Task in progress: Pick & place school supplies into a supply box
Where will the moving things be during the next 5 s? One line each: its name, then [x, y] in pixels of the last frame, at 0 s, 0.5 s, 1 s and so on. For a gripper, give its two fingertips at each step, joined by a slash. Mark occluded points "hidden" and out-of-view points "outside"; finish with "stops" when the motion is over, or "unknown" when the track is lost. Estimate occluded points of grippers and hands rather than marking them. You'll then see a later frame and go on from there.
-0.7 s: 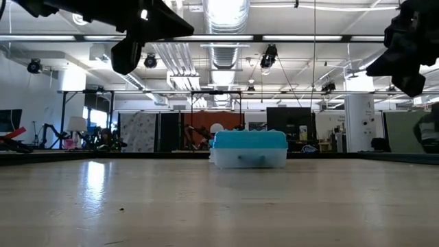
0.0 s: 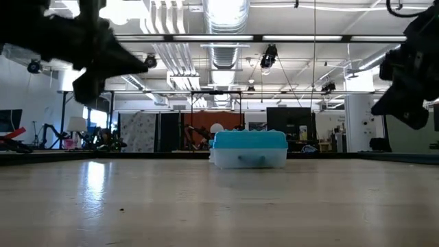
robot's left gripper: [153, 60]/[153, 60] [114, 114]/[114, 114] [117, 110]/[117, 110] [110, 87]/[110, 87] [108, 78]/[108, 78] [109, 83]/[109, 83] stops
robot's right gripper: [373, 109]/[373, 111] [372, 116]/[372, 118] [372, 116]/[372, 118] [377, 115]/[377, 116] [381, 114]/[380, 116] [380, 114]/[380, 115] [381, 114]/[380, 115] [381, 114]/[380, 115] [381, 114]/[381, 115] [393, 111]/[392, 113] [427, 106]/[425, 108]

